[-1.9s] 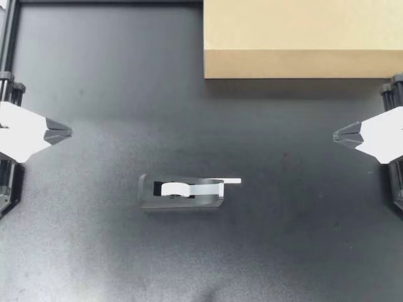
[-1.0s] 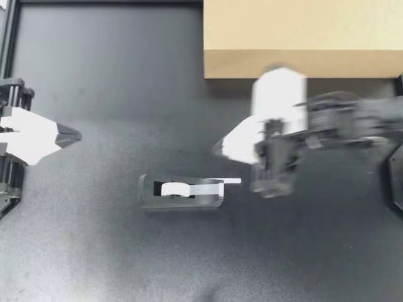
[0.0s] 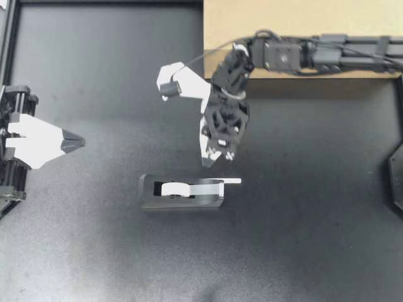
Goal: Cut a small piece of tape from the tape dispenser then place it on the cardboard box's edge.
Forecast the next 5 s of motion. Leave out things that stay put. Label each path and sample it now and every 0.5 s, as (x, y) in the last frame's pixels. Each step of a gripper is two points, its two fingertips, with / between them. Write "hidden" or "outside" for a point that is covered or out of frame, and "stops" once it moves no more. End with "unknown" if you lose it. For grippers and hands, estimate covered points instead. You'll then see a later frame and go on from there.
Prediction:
small piece of translucent tape: (207, 189) (207, 189) (207, 189) (207, 189) (207, 189) (209, 189) (220, 186) (229, 186) (234, 188) (238, 190) (238, 182)
robot's right gripper: (206, 162)/(206, 162) (204, 172)/(206, 156) (205, 188)/(207, 172) (206, 191)/(208, 176) (207, 196)/(209, 184) (206, 188)/(206, 186) (216, 187)/(217, 186) (234, 187)/(234, 185) (232, 187)/(232, 185) (236, 190)/(236, 189) (240, 186)/(240, 185)

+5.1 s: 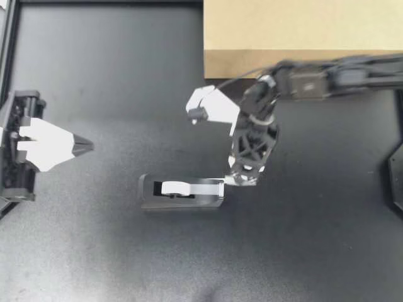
small piece of translucent tape: (238, 181) (227, 162) (202, 143) (186, 138) (184, 137) (185, 138) (191, 101) (196, 65) (206, 47) stops
robot's left gripper: (83, 147)/(83, 147) (124, 141)/(124, 144) (158, 127)/(158, 157) (169, 126)/(171, 156) (171, 136)/(171, 146) (171, 141)/(171, 141) (172, 138)/(172, 139) (182, 68)/(183, 69) (196, 48)/(196, 48) stops
robot's right gripper: (238, 181)/(238, 179) (230, 160)/(230, 158) (204, 138)/(204, 137) (190, 138)/(190, 136) (187, 137)/(187, 135) (189, 138)/(189, 135) (194, 145)/(194, 117) (227, 90)/(233, 62) (229, 40)/(230, 38) (216, 44)/(216, 44) (214, 44)/(214, 44)

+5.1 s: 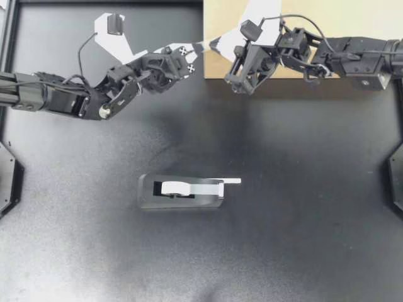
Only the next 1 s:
robot's left gripper: (197, 48)/(197, 48) (195, 49)/(195, 48) (187, 52)/(201, 49)
robot's right gripper: (215, 43)/(215, 43) (206, 39)/(206, 39) (206, 38)/(206, 38)

